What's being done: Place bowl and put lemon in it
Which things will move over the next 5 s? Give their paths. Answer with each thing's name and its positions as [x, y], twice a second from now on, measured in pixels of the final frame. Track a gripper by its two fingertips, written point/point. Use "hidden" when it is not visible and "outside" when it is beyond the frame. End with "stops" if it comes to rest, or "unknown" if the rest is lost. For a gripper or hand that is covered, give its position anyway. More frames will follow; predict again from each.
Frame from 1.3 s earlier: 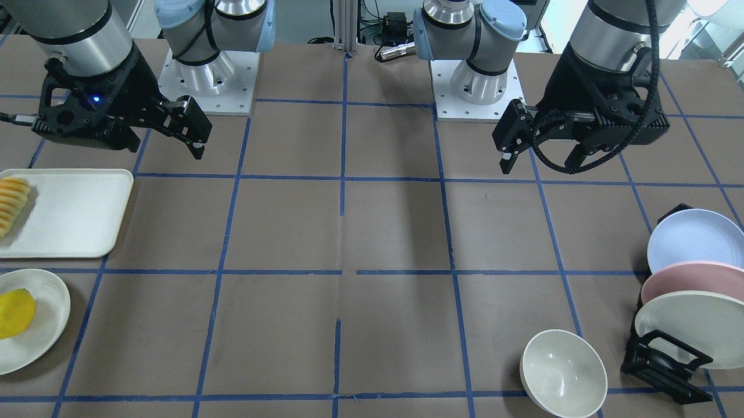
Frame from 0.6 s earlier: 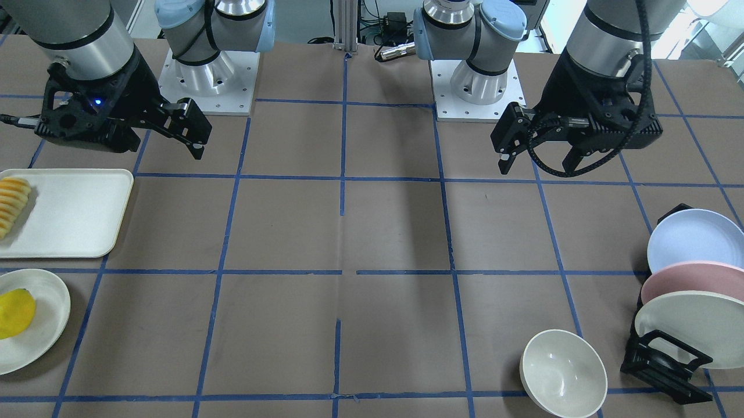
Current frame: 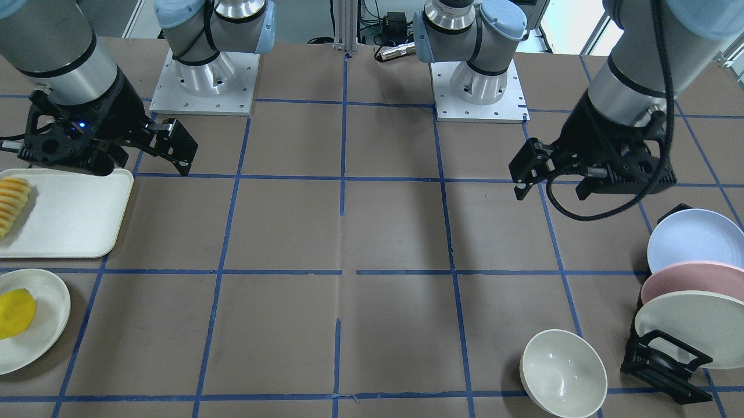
white bowl: [564, 373] [564, 373] [564, 373] [564, 373] [561, 373] [558, 373] [532, 360] [469, 328] [397, 290] [349, 266] [346, 267]
yellow lemon: [14, 313] [14, 313] [14, 313] [14, 313] [14, 313] [14, 313] [12, 310] [9, 296] [12, 268] [39, 251] [111, 257]
robot's left gripper: [576, 197]/[520, 196] [620, 287]/[567, 283] [636, 355]/[586, 351] [625, 380]/[579, 381] [599, 378]/[568, 379] [582, 376]/[582, 376] [578, 370]/[578, 370] [495, 330]/[495, 330] [408, 293]/[408, 293] [380, 272]/[380, 272] [375, 273]/[373, 273]
robot's right gripper: [185, 171]/[128, 163] [114, 215]/[56, 204] [37, 275]/outside [13, 307]/outside [22, 310]/outside [28, 311]/outside [29, 318]/outside [15, 305]/outside [18, 280]/outside [43, 262]/[9, 256] [145, 266]/[110, 258]

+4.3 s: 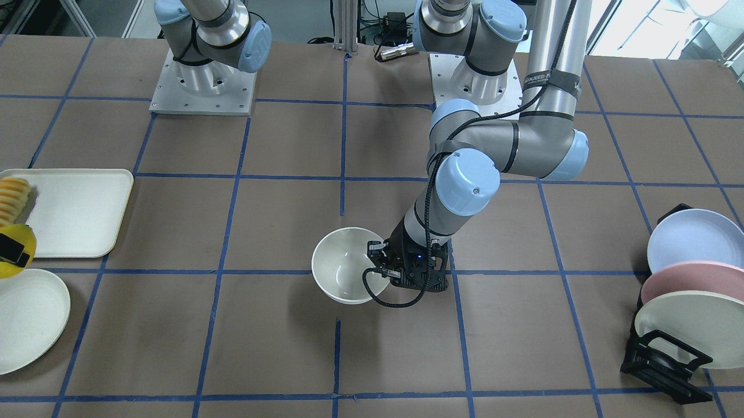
yellow lemon: [14, 250] [86, 255] [157, 260] [229, 266] [302, 272] [325, 274] [336, 275] [344, 276] stops
robot's left gripper: [385, 274]/[385, 274] [374, 272]/[374, 272] [397, 275]/[366, 271] [456, 237]/[407, 231] [513, 175]/[458, 168] [538, 159]/[482, 155] [536, 159]/[480, 156] [532, 163]/[477, 159] stops
robot's right gripper: [25, 262]/outside [110, 266]/[75, 259] [192, 262]/[157, 256] [251, 262]/[216, 258] [319, 267]/[286, 266] [347, 271]/[317, 271] [354, 267]/[325, 268] [359, 269]/[320, 270] [308, 273]/[260, 269] [183, 232]/[126, 223] [174, 196]/[115, 187]

